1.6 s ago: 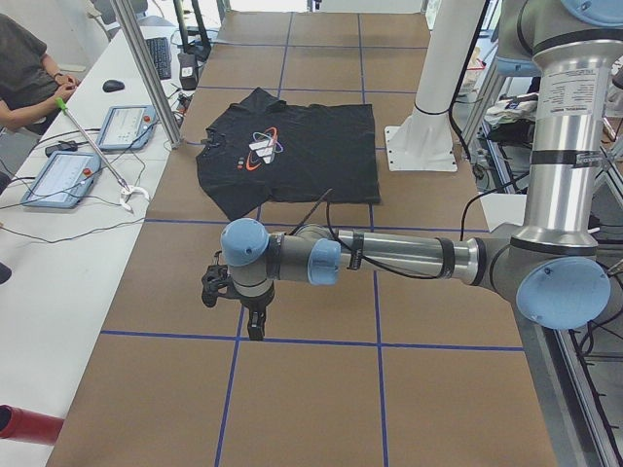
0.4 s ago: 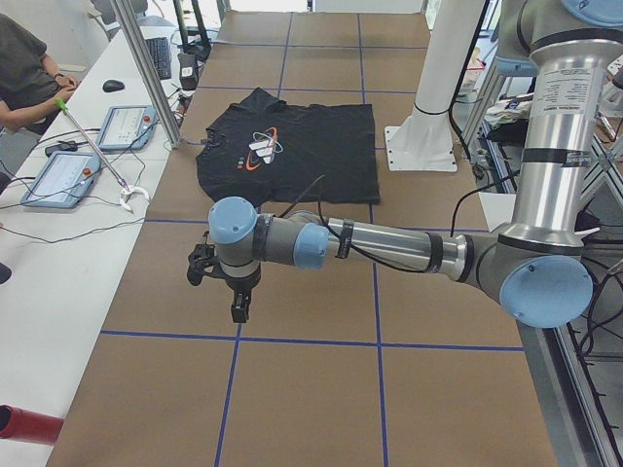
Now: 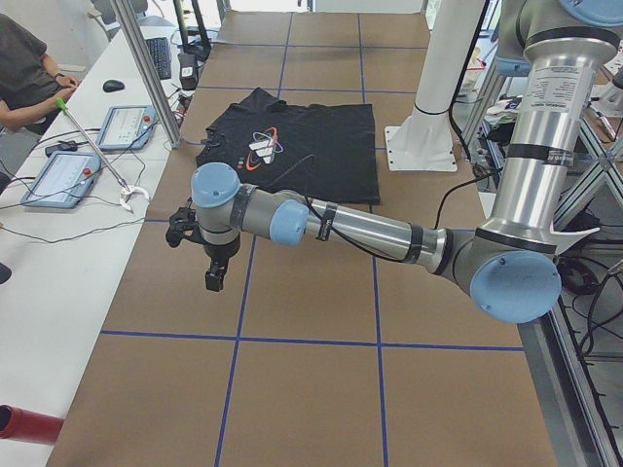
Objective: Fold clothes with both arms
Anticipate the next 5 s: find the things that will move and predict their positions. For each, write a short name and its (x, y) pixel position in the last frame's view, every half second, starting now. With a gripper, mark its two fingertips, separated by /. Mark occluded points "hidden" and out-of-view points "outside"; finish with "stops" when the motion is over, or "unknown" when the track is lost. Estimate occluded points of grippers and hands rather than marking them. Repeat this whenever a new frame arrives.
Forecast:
robot's left gripper: (219, 286)/(231, 255) (209, 265)/(223, 236) (199, 248)/(217, 221) (195, 259)/(213, 233) (195, 257)/(210, 229) (196, 251)/(209, 224) (195, 247)/(209, 220) stops
robot's right gripper: (301, 6)/outside (289, 16)/(288, 9) (283, 32)/(280, 26) (270, 48)/(267, 42) (260, 61)/(257, 54) (259, 77)/(257, 69) (260, 87)/(257, 79) (261, 90)/(260, 82) (262, 91)/(261, 84) stops

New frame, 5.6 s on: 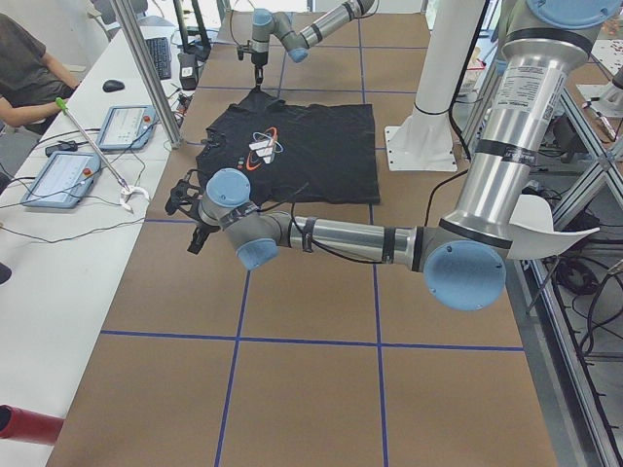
robot's left gripper: (194, 245)/(208, 218) (194, 244)/(208, 217) (194, 245)/(208, 218) (194, 246)/(208, 219) (195, 247)/(208, 220) (195, 247)/(208, 220) (195, 247)/(208, 219) (200, 234)/(211, 207) (214, 212)/(221, 187) (226, 218)/(231, 195) (228, 221)/(233, 200)
robot's right gripper: (259, 89)/(259, 89) (257, 86)/(257, 86) (258, 94)/(258, 94) (255, 113)/(255, 113) (244, 117)/(244, 117) (240, 122)/(240, 122) (240, 124)/(240, 120) (231, 108)/(233, 100) (229, 83)/(231, 79) stops

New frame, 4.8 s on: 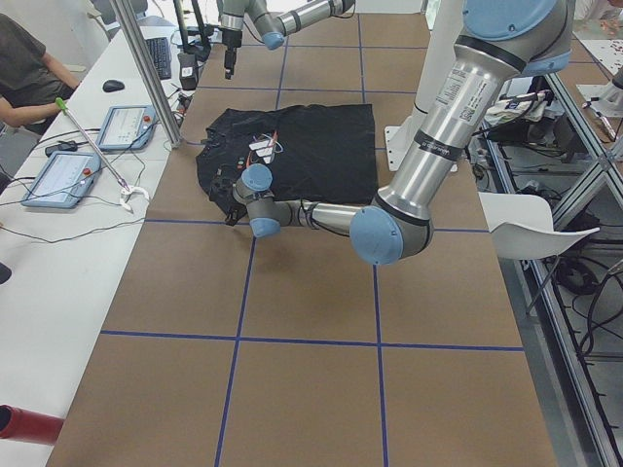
robot's left gripper: (228, 219)/(234, 197) (228, 221)/(233, 202) (229, 220)/(232, 204) (229, 220)/(232, 205) (229, 222)/(233, 208) (230, 220)/(232, 211) (230, 219)/(232, 213) (231, 213)/(231, 213) (231, 195)/(231, 194) (238, 160)/(238, 160) (243, 145)/(243, 145)

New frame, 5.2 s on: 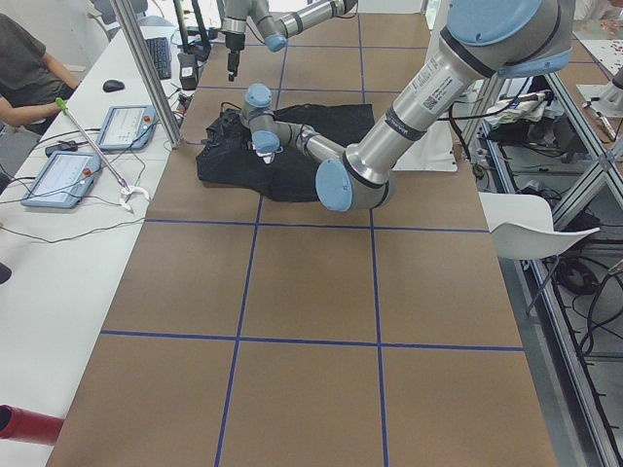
robot's left gripper: (243, 145)/(243, 145) (243, 143)/(243, 142) (244, 142)/(241, 124) (257, 151)/(254, 129) (285, 159)/(280, 136) (302, 168)/(298, 143) stops
robot's right gripper: (233, 80)/(236, 76) (233, 81)/(236, 76) (234, 80)/(237, 75) (249, 75)/(253, 72) (272, 70)/(276, 66) (303, 73)/(307, 69) (338, 83)/(340, 78) (366, 102)/(365, 96) (371, 106)/(370, 99) stops

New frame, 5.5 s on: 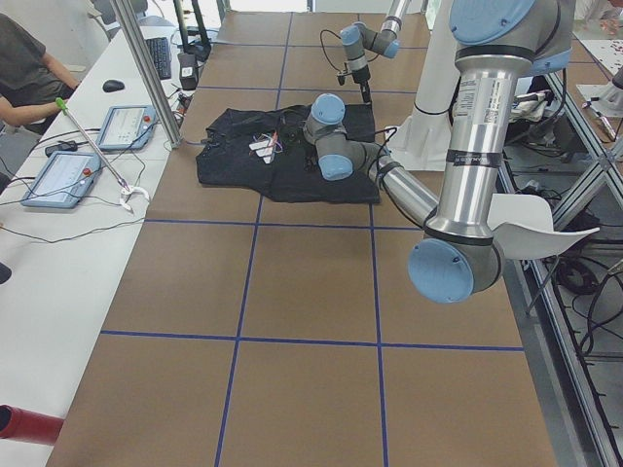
robot's left gripper: (306, 168)/(302, 143) (306, 168)/(302, 143) (306, 169)/(302, 144) (312, 175)/(308, 150) (341, 193)/(337, 170) (365, 203)/(359, 182) (375, 204)/(369, 185) (376, 204)/(371, 188) (377, 204)/(372, 188) stops
robot's right gripper: (372, 108)/(371, 103) (373, 109)/(372, 104) (372, 106)/(372, 106) (371, 104)/(371, 104) (368, 99)/(368, 99) (366, 96)/(366, 95) stops

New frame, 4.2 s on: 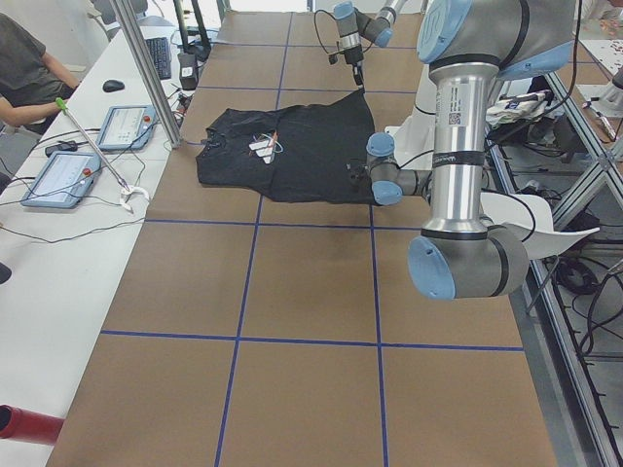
black printed T-shirt: (292, 151) (292, 151) (292, 151) (292, 150) (292, 148) (300, 146) (312, 143) (309, 144) (305, 145) (300, 144) (294, 143)
robot's left gripper: (378, 203)/(373, 188) (380, 204)/(375, 190) (380, 203)/(376, 191) (379, 199)/(377, 194) (378, 188)/(378, 187) (384, 177)/(384, 177) (396, 175)/(396, 174) (406, 165)/(406, 164) (386, 149)/(386, 149) (346, 136)/(346, 135) (307, 142)/(307, 141)
robot's right gripper: (364, 93)/(364, 93) (363, 92)/(364, 92) (363, 92)/(363, 92) (363, 91)/(363, 91) (363, 87)/(363, 87) (373, 78)/(373, 78) (388, 65)/(388, 65) (393, 60)/(393, 60) (374, 62)/(374, 62) (344, 61)/(344, 61) (321, 66)/(321, 66)

